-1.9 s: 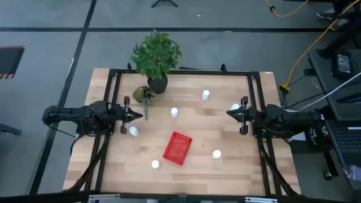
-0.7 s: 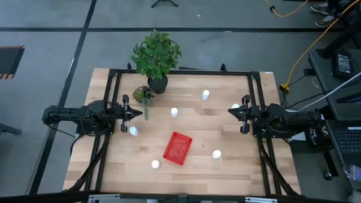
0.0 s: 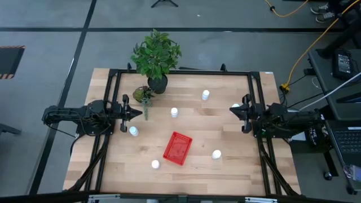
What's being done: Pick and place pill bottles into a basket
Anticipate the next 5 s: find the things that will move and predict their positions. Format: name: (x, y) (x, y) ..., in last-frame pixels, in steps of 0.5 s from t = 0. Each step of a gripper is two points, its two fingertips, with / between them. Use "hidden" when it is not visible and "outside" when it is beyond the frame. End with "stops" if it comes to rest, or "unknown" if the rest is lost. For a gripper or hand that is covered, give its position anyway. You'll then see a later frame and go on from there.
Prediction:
robot's right gripper: (230, 109)/(230, 109) (230, 108)/(230, 108) (230, 108)/(230, 108) (230, 108)/(230, 108) (234, 96)/(235, 96) (231, 102)/(232, 101) (240, 106)/(245, 101) (236, 105)/(242, 100) (233, 104)/(239, 99) (234, 109)/(240, 103) (231, 110)/(238, 103)

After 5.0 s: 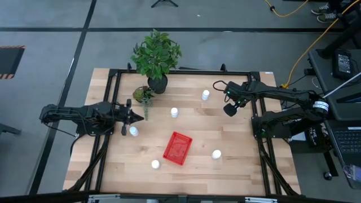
white pill bottle: (235, 108) (235, 108) (235, 108) (235, 108) hidden (221, 105) (207, 116) hidden hidden hidden hidden
robot's right gripper: (231, 110)/(238, 103) (232, 109)/(240, 103) (231, 111)/(238, 106) (231, 111)/(238, 106) (233, 110)/(237, 107) (223, 106)/(226, 102) (210, 117)/(211, 113) (189, 135)/(189, 130) (186, 139)/(185, 133) (182, 144)/(181, 138) (179, 140)/(178, 135)

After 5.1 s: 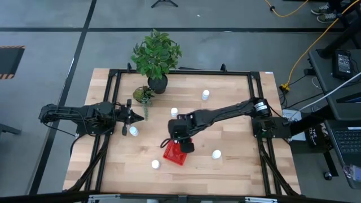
robot's left gripper: (144, 119)/(144, 119) (144, 119)/(144, 119) (144, 119)/(144, 119) (144, 119)/(144, 119) (144, 119)/(144, 120) (144, 119)/(144, 120) (137, 123)/(137, 123) (142, 127)/(142, 127) (145, 143)/(145, 143) (146, 138)/(146, 139) (147, 127)/(147, 127)
robot's right gripper: (179, 140)/(179, 135) (179, 140)/(178, 135) (179, 141)/(178, 134) (178, 141)/(177, 134) (177, 140)/(176, 132) (193, 130)/(193, 122) (197, 123)/(199, 113) (214, 118)/(217, 109) (209, 103)/(212, 94) (204, 91)/(211, 82) (201, 87)/(208, 79)

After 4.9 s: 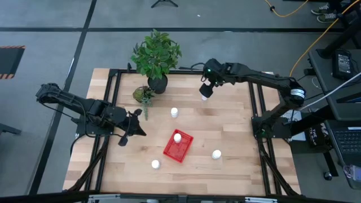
robot's left gripper: (146, 134)/(146, 134) (142, 111)/(142, 112) (140, 119)/(140, 119) stops
robot's right gripper: (202, 88)/(209, 80) (200, 89)/(206, 80) (200, 90)/(206, 81) (202, 90)/(208, 82) (203, 93)/(209, 85) (204, 94)/(210, 87) (202, 94)/(209, 87) (201, 98)/(208, 91) (201, 98)/(208, 91) (204, 97)/(209, 93) (204, 97)/(207, 94)

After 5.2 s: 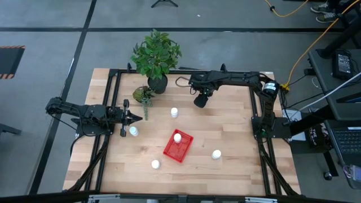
robot's right gripper: (203, 100)/(206, 96) (198, 105)/(200, 100) (193, 131)/(193, 126) (187, 142)/(187, 136) stops

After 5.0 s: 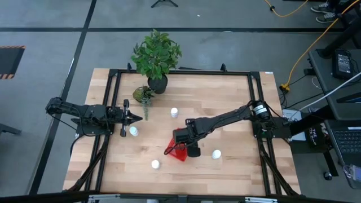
robot's right gripper: (189, 143)/(189, 138) (189, 144)/(188, 137) (189, 145)/(188, 137) (186, 142)/(186, 133) (207, 149)/(208, 140) (211, 162)/(210, 152) (206, 162)/(206, 153) (210, 157)/(212, 149) (218, 152)/(220, 142) (217, 151)/(220, 142) (214, 157)/(216, 149)

